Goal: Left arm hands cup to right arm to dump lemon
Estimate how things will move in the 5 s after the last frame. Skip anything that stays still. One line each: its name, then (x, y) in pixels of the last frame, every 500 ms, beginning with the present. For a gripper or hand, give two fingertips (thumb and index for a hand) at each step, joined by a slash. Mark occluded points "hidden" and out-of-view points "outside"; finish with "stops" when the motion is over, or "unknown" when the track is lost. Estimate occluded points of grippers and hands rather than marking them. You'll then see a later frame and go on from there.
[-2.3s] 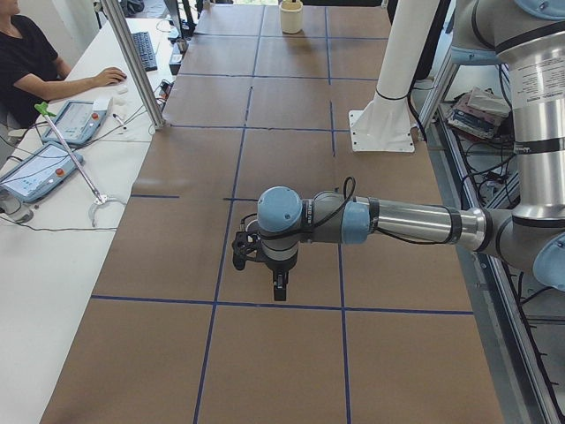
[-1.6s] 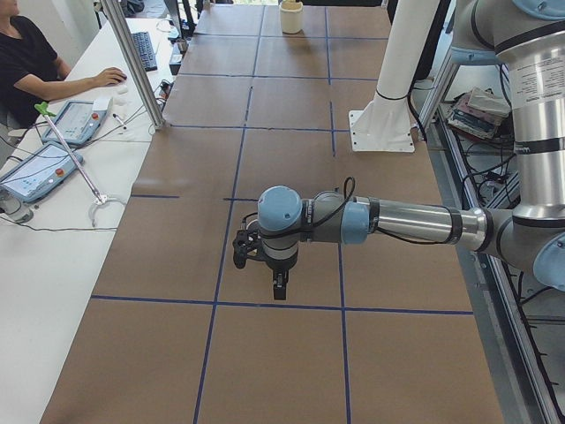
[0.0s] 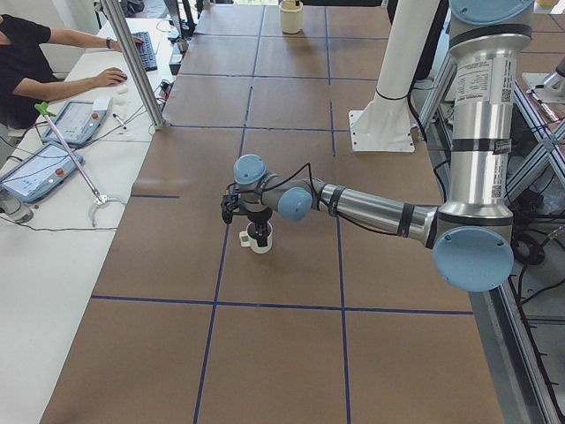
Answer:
white mug: (258, 238) (256, 217) (254, 197) (254, 169) (263, 108) (260, 94) (257, 80) (257, 73) (261, 73) (264, 73) (271, 74)
hand on the right: (132, 48)/(143, 42) (133, 47)/(144, 42) (134, 47)/(146, 42) (135, 47)/(147, 42) (135, 47)/(146, 42) (129, 53)/(138, 49) (123, 59)/(130, 57) (119, 62)/(125, 61) stops
robot's left gripper: (264, 245)/(264, 221) (261, 255)/(261, 232) (259, 242)/(259, 234) (256, 171)/(256, 171) (269, 111)/(269, 110) (264, 89)/(264, 88) (259, 78)/(259, 77) (261, 73)/(261, 72) (263, 73)/(263, 72) (270, 75)/(269, 74) (278, 77)/(278, 76)
robot's right gripper: (303, 12)/(302, 5) (303, 14)/(301, 7) (303, 18)/(300, 12) (292, 27)/(289, 21) (276, 30)/(273, 26) (275, 42)/(270, 37) (284, 62)/(277, 54) (291, 80)/(285, 69) stops

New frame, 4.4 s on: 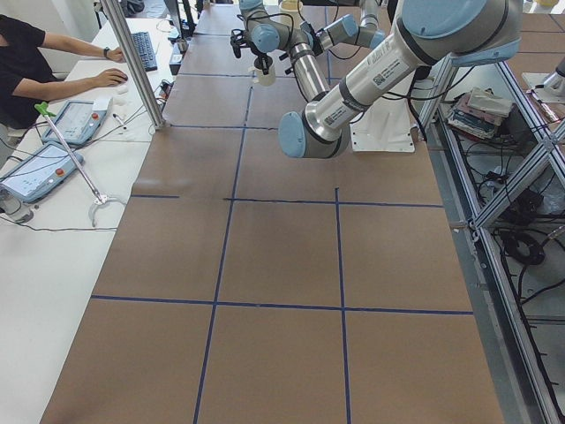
white mug: (263, 73) (270, 74) (276, 75) (281, 74) (284, 71) (286, 68) (284, 60) (281, 37) hidden hidden hidden
hand on the left: (117, 74)/(127, 76) (117, 74)/(127, 76) (117, 74)/(127, 77) (114, 72)/(124, 75) (108, 66)/(117, 70) (106, 65)/(113, 70) stops
hand on the right: (117, 61)/(124, 60) (117, 61)/(123, 60) (117, 60)/(123, 59) (115, 62)/(121, 62) (111, 66)/(117, 70) stops
robot's left gripper: (267, 75)/(267, 74) (278, 77)/(277, 76) (281, 76)/(281, 75) (285, 76)/(285, 75) (291, 72)/(290, 71) (292, 69)/(291, 63) (283, 72)/(280, 53) (280, 83)/(277, 64) stops
robot's right gripper: (289, 77)/(284, 64) (289, 79)/(284, 66) (292, 82)/(286, 69) (292, 82)/(286, 68) (292, 84)/(286, 70) (292, 85)/(286, 71) (292, 74)/(288, 65) (291, 50)/(288, 44) (294, 31)/(291, 26) (292, 21)/(290, 18) (296, 11)/(296, 14)

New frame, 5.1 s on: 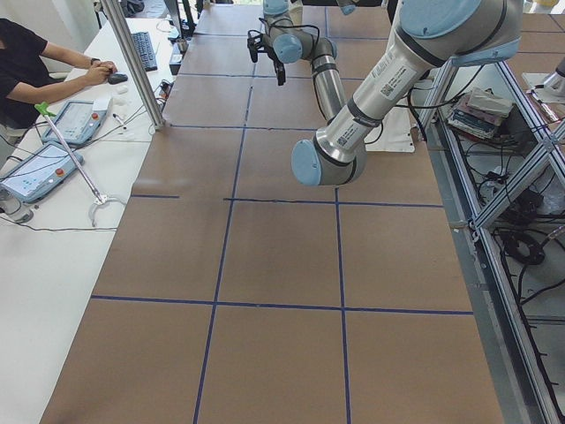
white mug: hidden hidden hidden hidden hidden hidden hidden (250, 13) (248, 39) (251, 59) (256, 68)
robot's right gripper: (296, 8)/(297, 12) outside/(295, 9) outside/(293, 4) outside outside outside outside (249, 9)/(254, 23) (249, 42)/(250, 46) (253, 68)/(253, 65) (263, 86)/(262, 77)

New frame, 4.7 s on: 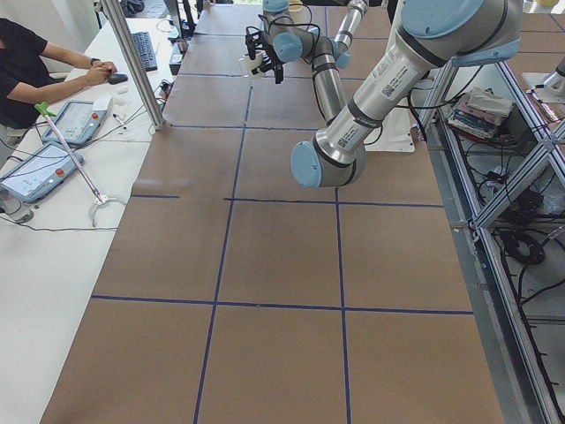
white mug: (252, 66) (259, 69) (265, 71) (270, 73) (270, 73) (270, 73) (270, 72) (264, 77) (262, 96) (267, 143) (272, 189)
robot's left gripper: (278, 83)/(274, 65) (275, 82)/(271, 64) (272, 80)/(267, 63) (276, 81)/(271, 65) (277, 80)/(273, 70) (275, 76)/(275, 75) (274, 73)/(274, 72) (264, 69)/(264, 68) (265, 97)/(265, 96) (264, 149)/(264, 148) (268, 197)/(269, 196)
robot's right gripper: (256, 76)/(256, 70) (266, 89)/(265, 78) (273, 88)/(271, 75) (274, 88)/(273, 74) (274, 87)/(273, 73) (275, 88)/(273, 73) (280, 93)/(278, 76) (282, 95)/(280, 79) (275, 91)/(273, 76) (263, 82)/(261, 69) (253, 62)/(253, 51)

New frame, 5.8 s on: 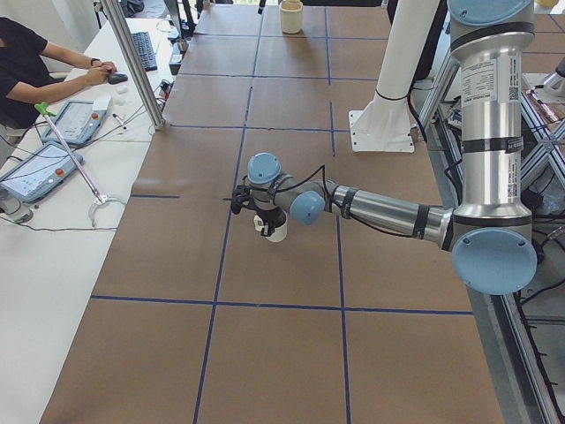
white mug: (274, 226) (272, 232) (271, 239) (270, 240) (270, 240) (270, 240) hidden hidden hidden hidden hidden
robot's left gripper: (272, 231)/(272, 230) (269, 239)/(269, 238) (268, 244)/(269, 237) (252, 236)/(257, 211) (245, 253)/(255, 226) (252, 273)/(261, 243) (264, 289)/(270, 259) (268, 297)/(274, 266) (266, 294)/(272, 263) (264, 294)/(271, 263) (268, 289)/(276, 259)
robot's right gripper: (266, 19)/(267, 12) (279, 11)/(279, 6) (280, 11)/(280, 6) (285, 10)/(285, 5) (301, 12)/(300, 7) (305, 11)/(305, 7) (305, 12)/(305, 7) (302, 11)/(303, 7) (305, 18)/(303, 12) (308, 9)/(305, 2) (308, 6)/outside

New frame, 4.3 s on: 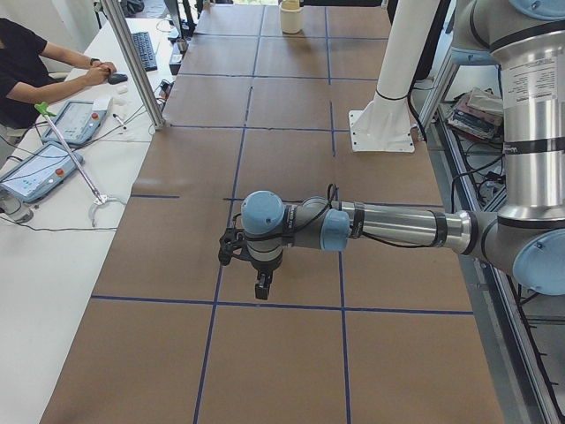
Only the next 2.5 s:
robot's left gripper: (265, 293)/(271, 262) (264, 290)/(271, 260) (274, 290)/(281, 259) (281, 286)/(286, 255) stops

